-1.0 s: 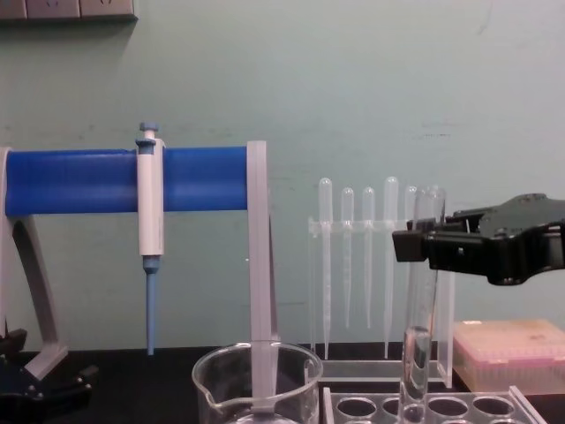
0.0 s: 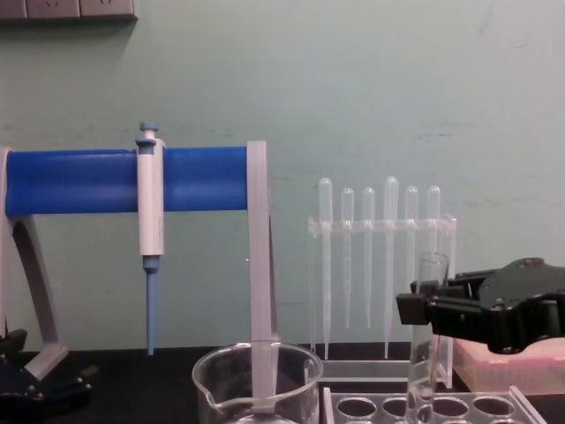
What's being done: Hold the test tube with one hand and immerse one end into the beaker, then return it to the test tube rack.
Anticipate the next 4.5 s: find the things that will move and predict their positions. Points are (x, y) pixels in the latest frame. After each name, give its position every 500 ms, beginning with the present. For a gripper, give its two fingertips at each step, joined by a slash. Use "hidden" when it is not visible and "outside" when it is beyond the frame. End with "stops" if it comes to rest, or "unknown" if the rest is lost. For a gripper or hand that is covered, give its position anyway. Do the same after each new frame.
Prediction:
glass test tube: (423, 369) (420, 379) (418, 385) (421, 388) (423, 390) stops
robot's right gripper: (407, 311)/(418, 300) (403, 328)/(413, 316) (403, 329)/(414, 317) (388, 338)/(419, 304) (387, 248)/(436, 202) (472, 211)/(545, 176) (471, 269)/(549, 236) (480, 296)/(558, 264) stops

